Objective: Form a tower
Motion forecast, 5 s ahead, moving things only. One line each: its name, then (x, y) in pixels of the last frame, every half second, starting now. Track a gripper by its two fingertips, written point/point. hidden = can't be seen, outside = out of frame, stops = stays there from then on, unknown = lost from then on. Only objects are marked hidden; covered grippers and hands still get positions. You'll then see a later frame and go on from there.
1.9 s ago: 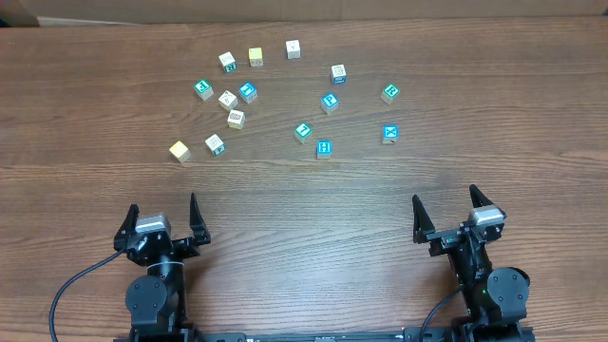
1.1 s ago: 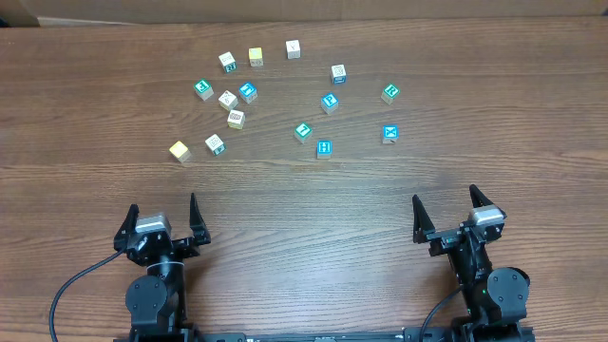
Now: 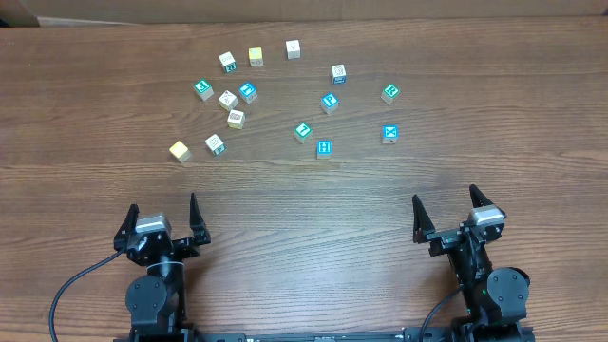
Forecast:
robot's left gripper: (137, 207)/(189, 197) (137, 207)/(189, 197) (137, 207)/(189, 197) (137, 207)/(189, 197) (137, 207)/(189, 197) (137, 207)/(189, 197) (137, 207)/(189, 197) (137, 207)/(189, 197) (137, 207)/(189, 197) (146, 203)/(198, 197) (130, 194)/(193, 196)

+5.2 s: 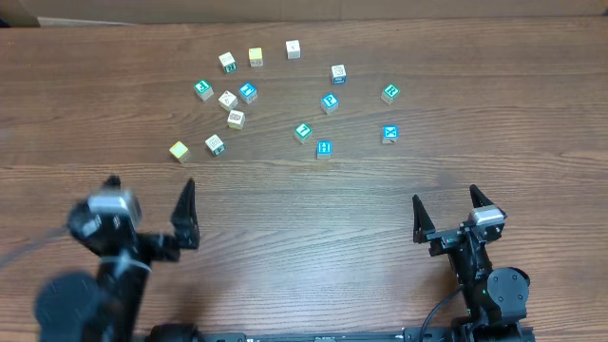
robot's left gripper: (118, 176)/(184, 178) (123, 106)/(186, 99) (184, 104)/(215, 95) (230, 129)/(241, 126) (221, 124)/(247, 121) (255, 113)/(284, 113) (287, 116)/(316, 119) (300, 124)/(332, 126) (304, 148)/(342, 148) (315, 151)/(331, 151) (308, 153)/(320, 153)

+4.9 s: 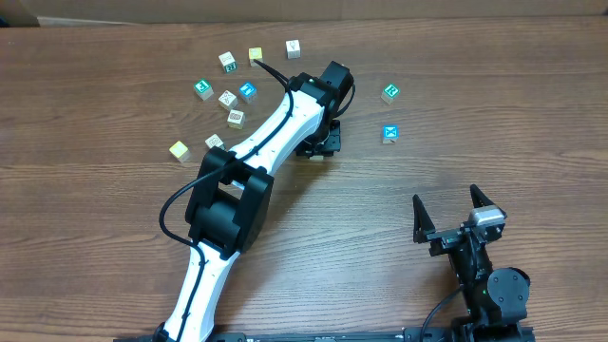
blue H block: (317, 152) hidden hidden hidden (269, 121) (305, 169) (310, 172) (305, 170) (301, 168) stops
robot's left gripper: (310, 153)/(322, 153) (301, 146)/(312, 146) (291, 130)/(300, 129) (271, 112)/(278, 111) (265, 122)/(273, 122) (299, 168)/(306, 168) (305, 174)/(312, 174) (299, 170)/(306, 170) (288, 173)/(306, 173) (291, 173)/(304, 172) (283, 173)/(312, 171)

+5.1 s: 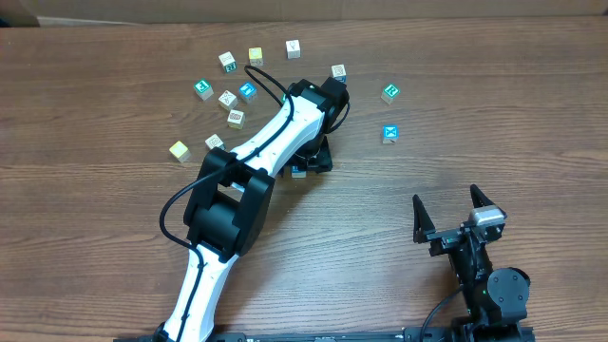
robot's left gripper: (282, 173)/(314, 171) (290, 172)/(306, 171) (283, 170)/(316, 169) (267, 95)/(302, 91) (211, 70)/(246, 64) (215, 95)/(245, 96) (218, 103)/(248, 104) (215, 101)/(237, 102) (221, 101)/(231, 101) (219, 105)/(235, 104) (219, 110)/(234, 110)

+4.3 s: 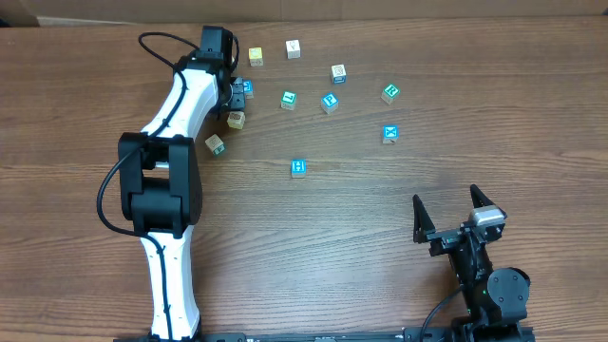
white picture block: hidden hidden (227, 105) hidden hidden hidden (259, 124) (300, 158) hidden hidden hidden
robot's left gripper: (218, 104)/(234, 103) (223, 106)/(230, 105) (218, 105)/(236, 104) (222, 104)/(232, 103) (221, 98)/(231, 98) (208, 76)/(217, 74) (254, 128)/(264, 126) (296, 157)/(304, 155) (289, 165)/(297, 163) (291, 161)/(299, 160) (292, 160)/(300, 159)

